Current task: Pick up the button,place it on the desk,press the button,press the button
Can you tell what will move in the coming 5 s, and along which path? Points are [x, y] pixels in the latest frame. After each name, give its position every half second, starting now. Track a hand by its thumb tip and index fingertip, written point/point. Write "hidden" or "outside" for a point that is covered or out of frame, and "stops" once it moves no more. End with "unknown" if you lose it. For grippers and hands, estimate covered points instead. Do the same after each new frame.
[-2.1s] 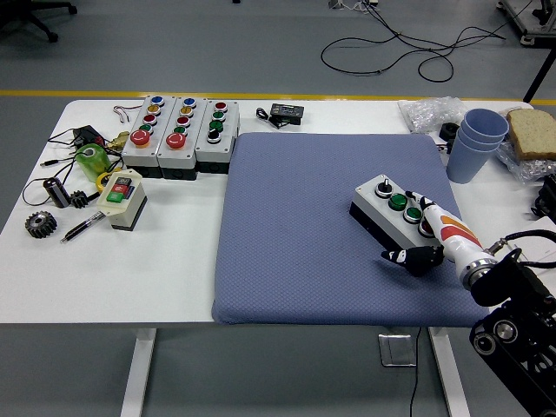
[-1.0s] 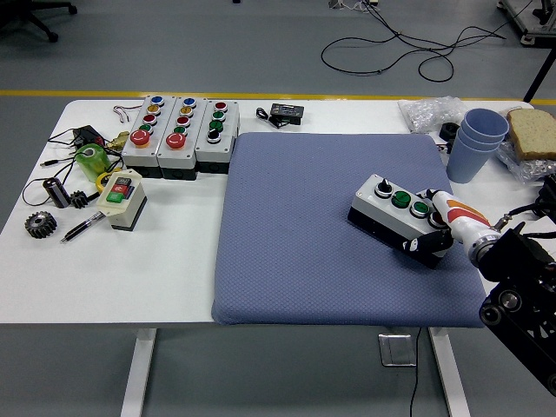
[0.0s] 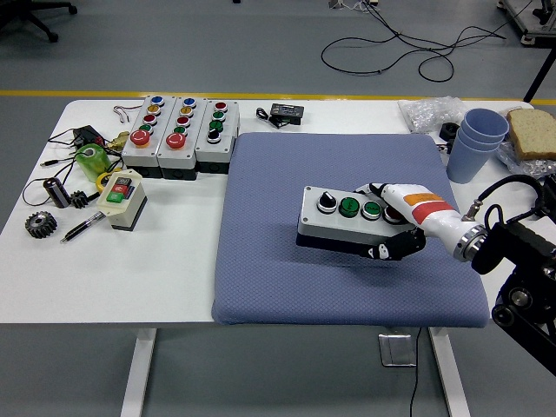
grey four-button control box: [356, 223] [350, 242] [350, 252] [351, 256] stops
white and black robot hand: [367, 253]/[355, 192] [364, 268]/[346, 210] [364, 278]/[345, 221] [364, 282]/[347, 226] [360, 280]/[342, 218] [353, 274]/[334, 204] [355, 252]/[339, 177] [369, 227]/[362, 160] [385, 249]/[381, 220] [385, 258]/[381, 230] [387, 268]/[386, 241]

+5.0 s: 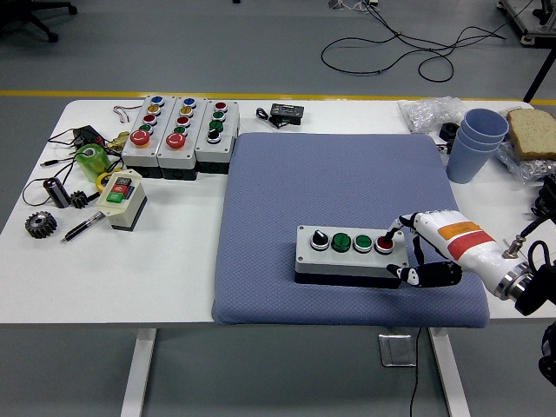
white and black robot hand: [387, 268]/[386, 241] [391, 273]/[390, 243] [382, 267]/[381, 240] [369, 264]/[368, 238] [365, 270]/[364, 244] [370, 253]/[370, 227] [408, 199]/[414, 173] [485, 153]/[496, 133] [529, 144]/[533, 141] [519, 157]/[508, 162] [507, 162]/[493, 169]

